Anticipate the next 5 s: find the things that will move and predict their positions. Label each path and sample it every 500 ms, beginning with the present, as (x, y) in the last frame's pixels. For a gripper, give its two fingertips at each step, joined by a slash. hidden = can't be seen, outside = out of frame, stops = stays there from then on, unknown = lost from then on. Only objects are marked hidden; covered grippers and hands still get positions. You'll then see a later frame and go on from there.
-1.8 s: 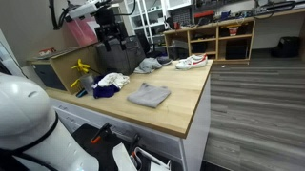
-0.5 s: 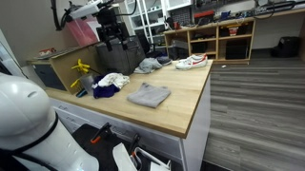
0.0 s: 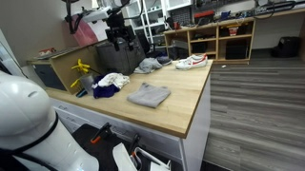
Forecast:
gripper: (132, 50)/(119, 51) (135, 54)/(123, 54) (136, 56)/(125, 55) (136, 55)/(126, 54) (139, 59)/(129, 58) (142, 73)/(133, 70) (144, 82)/(136, 79) (145, 84)/(138, 81) (143, 87)/(138, 85) (142, 88)/(142, 88) (144, 89)/(144, 89)

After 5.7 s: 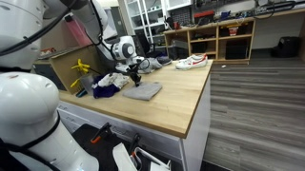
grey cloth: (143, 91) (142, 90) (142, 90) (142, 90) (142, 90) (142, 90) (141, 89) (141, 88) (139, 89) (138, 90) (135, 92)
gripper: (138, 86)/(138, 86) (137, 85)/(134, 83) (142, 78)/(136, 76) (143, 81)/(138, 78) (143, 80)/(139, 77) (141, 83)/(138, 81) (141, 83)/(140, 82) (139, 78)/(138, 78) (130, 84)/(130, 83) (121, 89)/(121, 89) (113, 93)/(113, 93)

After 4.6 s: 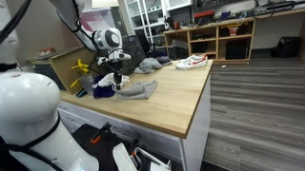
grey cloth: (138, 90) (135, 93) (133, 95) stops
gripper: (119, 90)/(119, 89) (112, 94)/(112, 94) (104, 100)/(101, 99) (108, 97)/(99, 97) (126, 96)/(118, 94) (137, 94)/(131, 90) (136, 99)/(133, 96) (132, 100)/(132, 100) (127, 100)/(127, 100) (129, 98)/(128, 97) (131, 95)/(128, 93)

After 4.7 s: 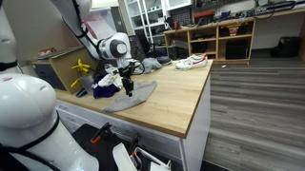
gripper: (131, 96)/(128, 94) (130, 96)/(128, 94) (130, 96)/(130, 96) (130, 98)/(129, 98) (127, 101)/(127, 101) (121, 106)/(121, 106) (115, 104)/(115, 104) (126, 96)/(126, 96) (130, 99)/(130, 99) (118, 107)/(118, 107) (118, 107)/(118, 107)

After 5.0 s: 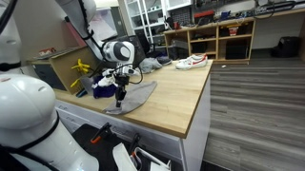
gripper: (118, 107)/(118, 107) (127, 106)/(127, 106) (119, 116)/(119, 116) (112, 112)/(112, 112) (120, 94)/(120, 94) (129, 94)/(129, 94) (133, 100)/(133, 100) (132, 103)/(132, 103) (133, 104)/(133, 104) (134, 102)/(134, 102) (137, 99)/(137, 99)

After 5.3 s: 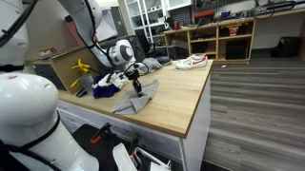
gripper: (141, 97)/(141, 97) (148, 93)/(148, 93) (147, 94)/(147, 94) (139, 97)/(139, 97) (135, 98)/(133, 96) (123, 94)/(120, 90) (116, 96)/(113, 93) (119, 97)/(113, 95) (119, 97)/(111, 97) (118, 101)/(109, 101) (119, 103)/(108, 104)

